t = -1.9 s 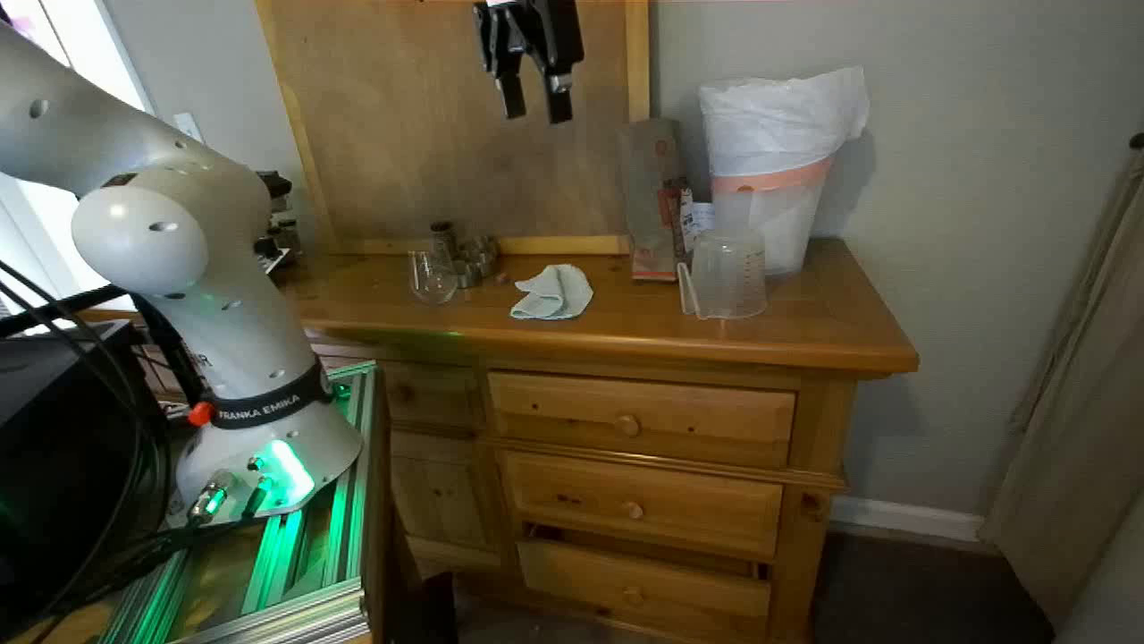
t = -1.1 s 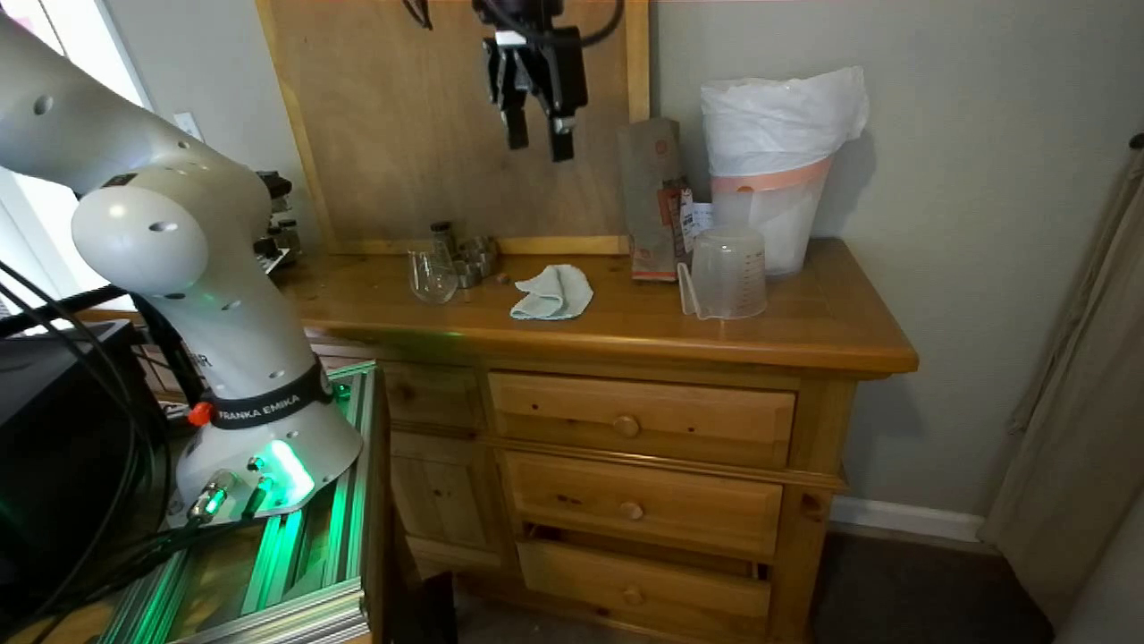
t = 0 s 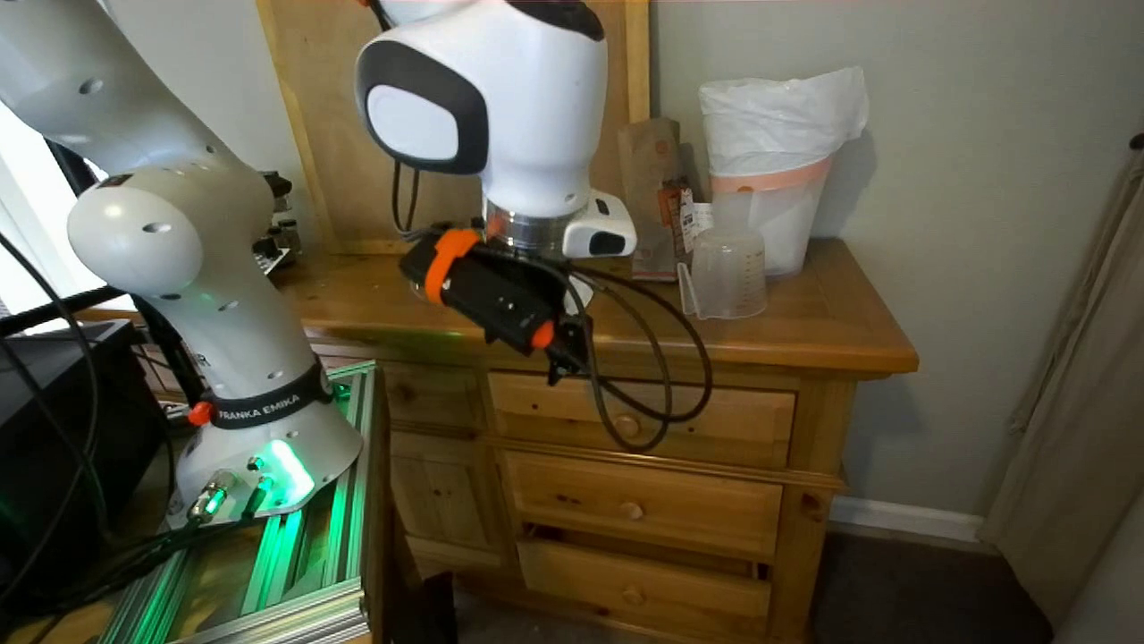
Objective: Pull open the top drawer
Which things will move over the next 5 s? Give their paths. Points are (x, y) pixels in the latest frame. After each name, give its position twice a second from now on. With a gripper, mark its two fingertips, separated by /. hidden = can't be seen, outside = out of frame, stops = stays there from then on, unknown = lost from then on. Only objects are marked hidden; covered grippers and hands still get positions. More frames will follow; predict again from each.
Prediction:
gripper: (554, 379)/(496, 342) (547, 393)/(493, 350) (563, 389)/(505, 349) (522, 421)/(465, 386) (521, 421)/(471, 395) (552, 431)/(501, 409) (562, 432)/(511, 411) (598, 431)/(546, 414) (605, 437)/(556, 420) (618, 436)/(570, 420) (632, 431)/(585, 417)

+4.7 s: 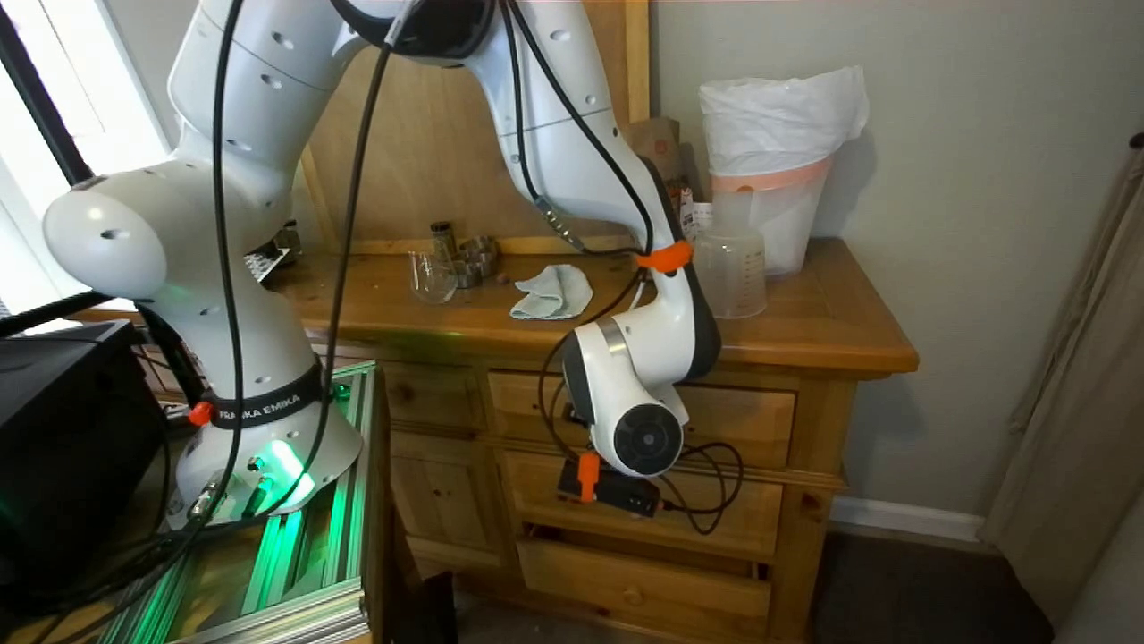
wooden drawer with round knob: (640, 417) (640, 417) (640, 417) (640, 417) (640, 420) (639, 424) (638, 428) (637, 435) (635, 442) stops
gripper: (626, 432)/(578, 417) (638, 433)/(590, 419) (646, 434)/(599, 421) (645, 432)/(606, 420) (636, 430)/(612, 422) (636, 432)/(612, 424) (633, 445)/(607, 437) (628, 462)/(602, 453) (624, 480)/(597, 470) (622, 492)/(594, 481) (622, 495)/(593, 484)

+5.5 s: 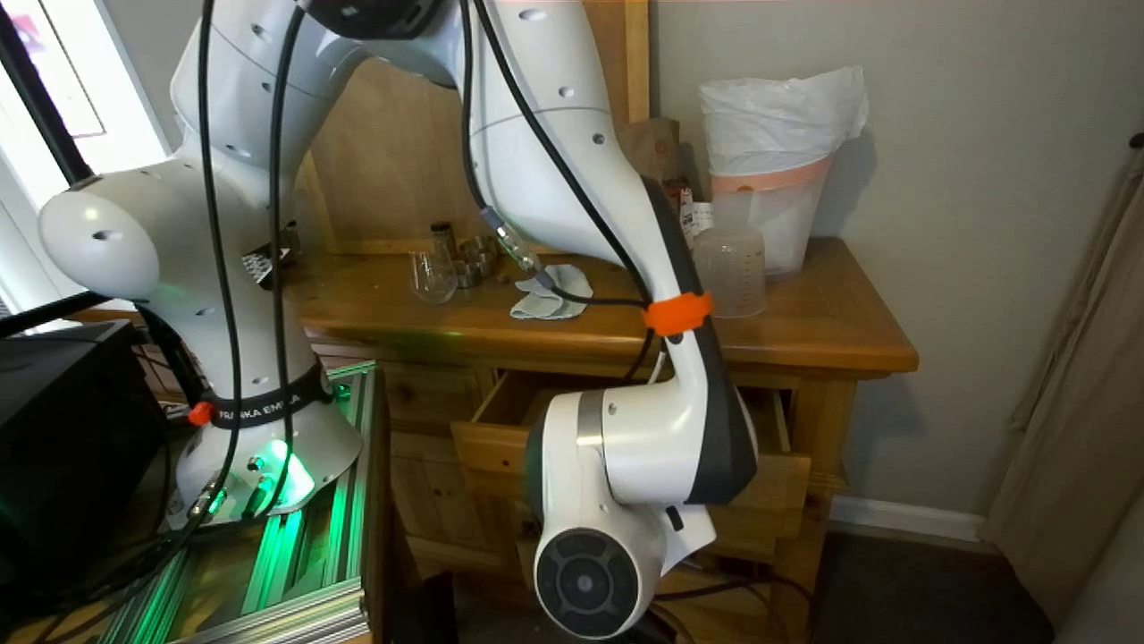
gripper: (667, 531)/(607, 506) (660, 473)/(599, 456) (633, 399)/(574, 395) (609, 338)/(553, 341) (584, 301)/(533, 304) (552, 286)/(515, 288) (544, 290)/(532, 291) (539, 298)/(538, 298) (534, 311)/(534, 311) (545, 318)/(544, 318) (560, 325)/(559, 325)

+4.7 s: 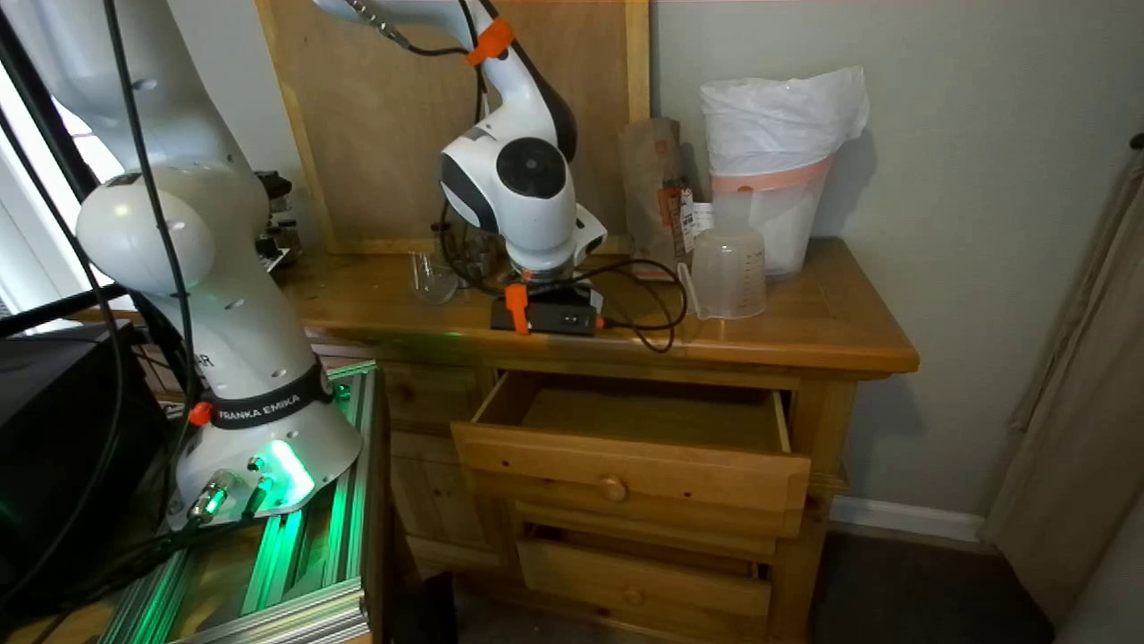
light blue cloth: (565, 299) (579, 308) (582, 322) (579, 329) (578, 328) (578, 327) (577, 327) (577, 327) (577, 327) (580, 329) (588, 333)
gripper: (551, 321)/(551, 321) (567, 329)/(567, 329) (569, 360)/(569, 359) (565, 368)/(564, 368) (597, 376)/(579, 374) (617, 323)/(568, 322) (577, 295)/(540, 293) (561, 299)/(554, 299) (574, 311)/(574, 311) (579, 324)/(578, 324) (587, 326)/(586, 326)

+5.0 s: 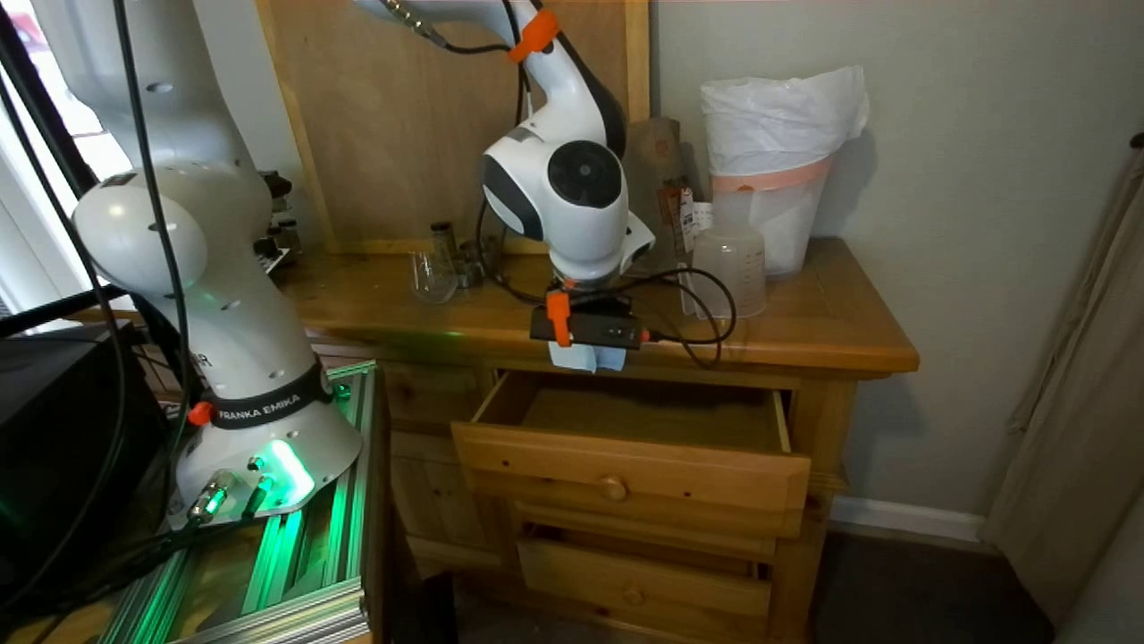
light blue cloth: (588, 333) (596, 345) (606, 369) hidden hidden hidden hidden hidden hidden hidden hidden
gripper: (587, 326)/(586, 326) (595, 331)/(594, 330) (585, 375)/(585, 374) (592, 380)/(590, 380) (619, 385)/(587, 381) (627, 389)/(572, 382) (638, 403)/(580, 395) (633, 435)/(572, 423) (616, 462)/(586, 457) (614, 460)/(613, 460) (627, 474)/(625, 473)

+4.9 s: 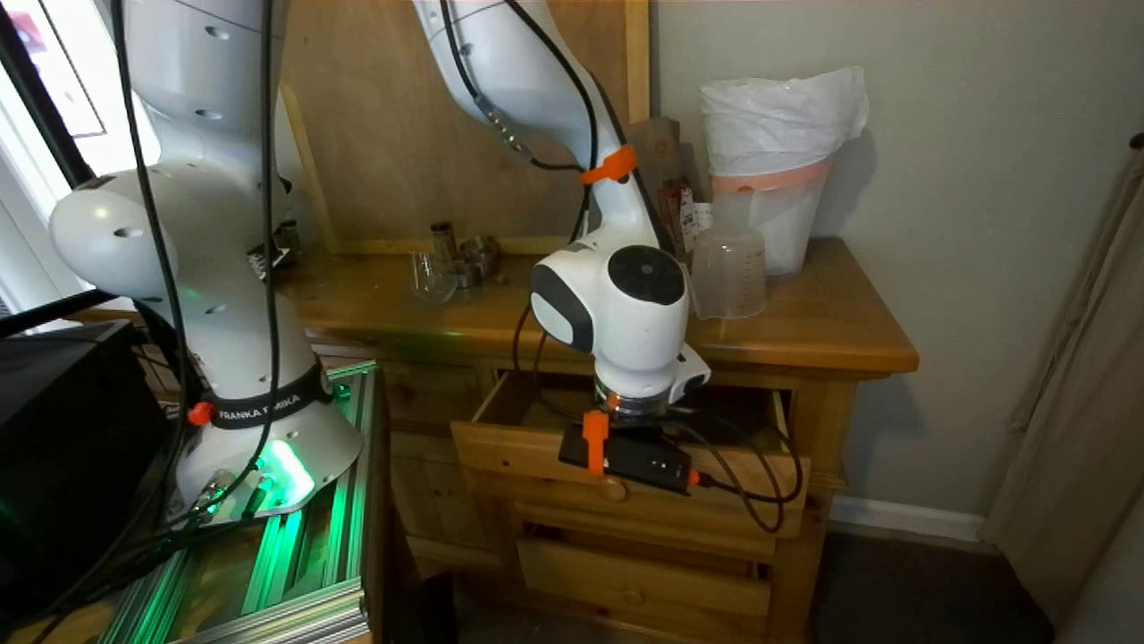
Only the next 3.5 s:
wooden drawer with round knob: (633, 449) (633, 447) (634, 442) (636, 432) (639, 422) stops
gripper: (624, 472)/(622, 471) (631, 481)/(628, 480) (628, 460)/(626, 459) (632, 429)/(631, 428) (636, 413)/(635, 412) (644, 416)/(642, 415) (676, 433)/(648, 420) (671, 430)/(614, 413)

